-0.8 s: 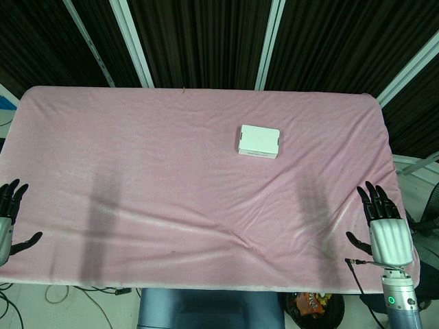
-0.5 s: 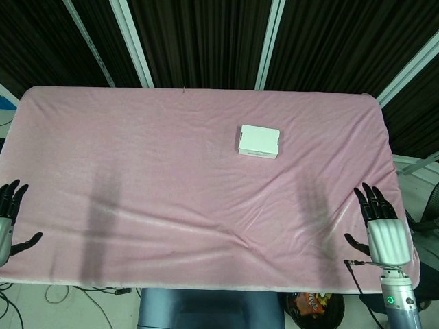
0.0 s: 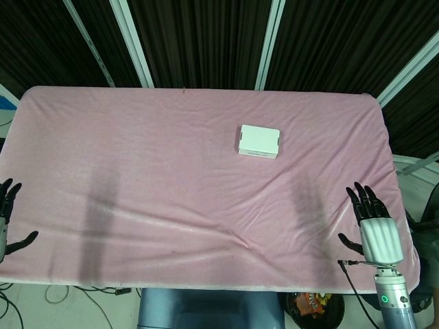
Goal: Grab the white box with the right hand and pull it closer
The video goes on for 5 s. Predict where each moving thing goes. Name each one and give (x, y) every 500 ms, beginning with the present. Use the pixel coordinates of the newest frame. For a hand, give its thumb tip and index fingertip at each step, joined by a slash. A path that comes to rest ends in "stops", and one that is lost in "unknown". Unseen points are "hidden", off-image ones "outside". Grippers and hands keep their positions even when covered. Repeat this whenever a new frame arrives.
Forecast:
white box: (259, 141) (259, 141) (259, 141) (259, 141) (259, 141) (259, 141) (259, 141) (259, 143) (251, 136) (251, 154) (271, 186)
left robot hand: (37, 232)/(21, 184) (37, 232)/(20, 183) (38, 231)/(20, 183) (39, 231)/(20, 183) (39, 232)/(20, 184) (39, 233)/(20, 185) (39, 234)/(21, 186) (40, 236)/(23, 188) (42, 235)/(26, 186) (45, 236)/(30, 187) (46, 237)/(33, 188)
right robot hand: (339, 234)/(347, 188) (299, 212)/(298, 167) (271, 189)/(264, 146) (266, 171)/(258, 129) (268, 164)/(258, 124) (271, 163)/(259, 125) (271, 162)/(259, 125) (271, 161)/(261, 125) (262, 154)/(253, 117) (261, 176)/(254, 135) (284, 211)/(281, 166)

